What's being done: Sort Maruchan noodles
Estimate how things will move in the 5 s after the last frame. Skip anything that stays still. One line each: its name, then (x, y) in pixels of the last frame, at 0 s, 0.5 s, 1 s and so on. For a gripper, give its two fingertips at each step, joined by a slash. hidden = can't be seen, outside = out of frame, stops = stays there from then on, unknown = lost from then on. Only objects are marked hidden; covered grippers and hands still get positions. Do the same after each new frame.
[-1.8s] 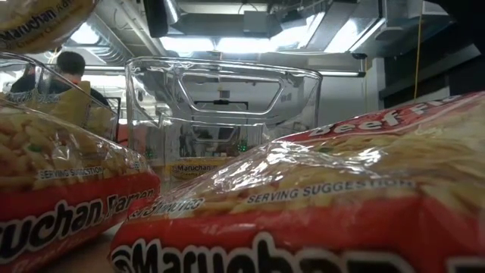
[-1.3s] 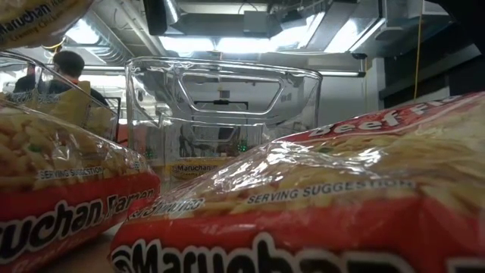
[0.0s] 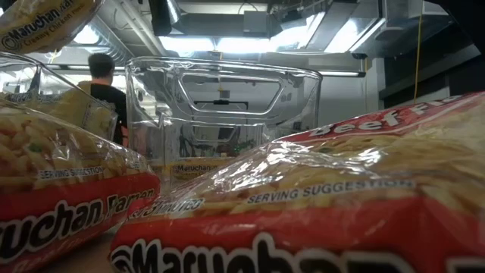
yellow ramen packet: (39, 12) (32, 2) (33, 0) (33, 0) (36, 3) (43, 9) (47, 11) (51, 18) (44, 32) (32, 49) (24, 62)
robot's left gripper: (35, 12)/outside (29, 31)/(24, 15) (8, 11)/outside (17, 10)/outside outside outside outside outside outside outside outside
robot's right gripper: outside outside outside outside outside outside outside outside outside outside (37, 18)/(37, 18)

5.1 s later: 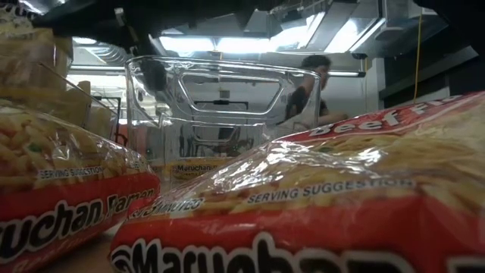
yellow ramen packet: (23, 65) (24, 76) (29, 93) (34, 110) (36, 120) stops
robot's left gripper: outside outside outside outside (42, 44)/(39, 38) (119, 14)/(121, 13) (179, 53)/(181, 50) (181, 106)/(184, 101) (174, 122)/(177, 117) (179, 121)/(182, 116) (181, 139)/(185, 135)
robot's right gripper: (36, 24)/(36, 24) (34, 21)/(47, 40) (29, 12)/(50, 44) (40, 25)/(59, 56) (80, 13)/(91, 36) (208, 64)/(216, 72) (269, 88)/(276, 92) (286, 94)/(291, 96) (304, 104)/(310, 105) (382, 88)/(387, 90) (379, 69)/(387, 77)

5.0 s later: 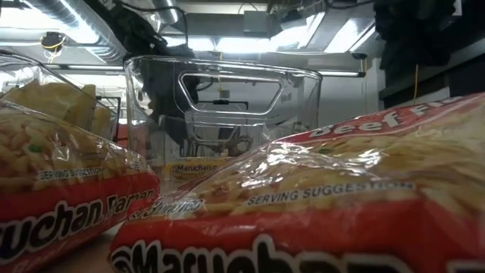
yellow ramen packet: (206, 170) (206, 170) (207, 169) (211, 164) (208, 141) (164, 96) (121, 50) (81, 16) (42, 14) (52, 29) (44, 58)
robot's left gripper: (181, 139)/(185, 135) (172, 155)/(178, 151) (172, 165)/(178, 162) (185, 165)/(186, 165) (220, 115)/(220, 114) (220, 45)/(220, 45) outside outside outside outside outside
robot's right gripper: (379, 69)/(387, 77) (372, 75)/(379, 82) (372, 77)/(378, 84) (370, 78)/(376, 84) (369, 78)/(375, 84) (369, 78)/(374, 84) (368, 77)/(374, 84) (368, 75)/(375, 82) (368, 74)/(376, 82) (366, 81)/(374, 88) (364, 91)/(372, 98)

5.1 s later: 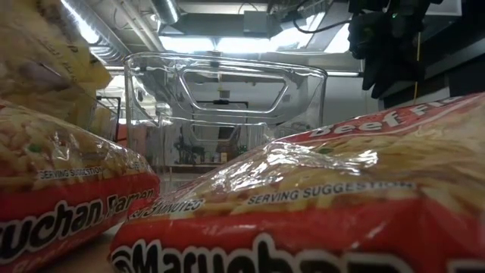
yellow ramen packet: (39, 123) (42, 125) (42, 125) (42, 125) (42, 125) (50, 127) stops
yellow ramen packet: (42, 64) (29, 90) (20, 105) (19, 108) (19, 108) (9, 108) stops
robot's left gripper: outside outside outside outside outside outside (83, 36)/(83, 35) (148, 41)/(150, 43) (169, 59)/(172, 60) (163, 67)/(165, 66) (152, 62)/(153, 60)
robot's right gripper: (364, 90)/(372, 98) (365, 90)/(373, 97) (365, 90)/(373, 97) (365, 89)/(373, 97) (365, 89)/(373, 97) (365, 89)/(373, 97) (365, 89)/(373, 97) (357, 93)/(365, 98) (277, 45)/(279, 55) (274, 94)/(272, 103) (299, 128)/(297, 134)

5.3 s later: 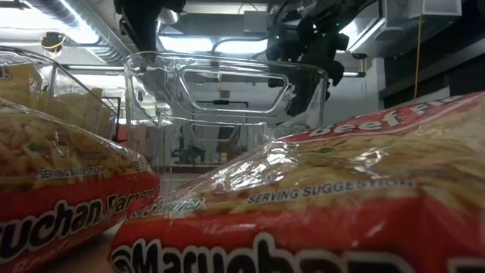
blue ramen packet: hidden hidden hidden (300, 115) (337, 81) (359, 91) (352, 128) (349, 139) hidden hidden hidden
robot's right gripper: (295, 133)/(292, 138) (295, 152)/(294, 153) (286, 147)/(286, 147) (282, 88)/(282, 88) (333, 53)/(333, 53) (355, 78)/(355, 78) (352, 117)/(352, 117) (353, 128)/(353, 128) (350, 131)/(351, 130) (367, 82)/(368, 90) outside

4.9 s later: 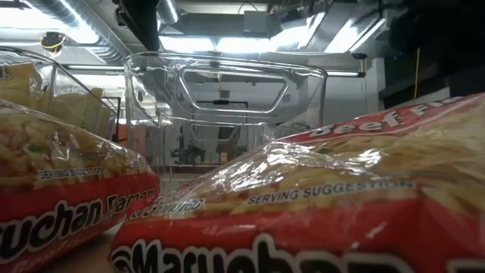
blue ramen packet: hidden hidden hidden hidden hidden (449, 52) (392, 78) (374, 94) (372, 115) hidden hidden
robot's right gripper: outside outside outside outside outside (449, 6)/(449, 6) (387, 60)/(387, 60) (364, 74)/(364, 74) (366, 112)/(366, 112) (357, 126)/(356, 126) (363, 116)/(359, 111)

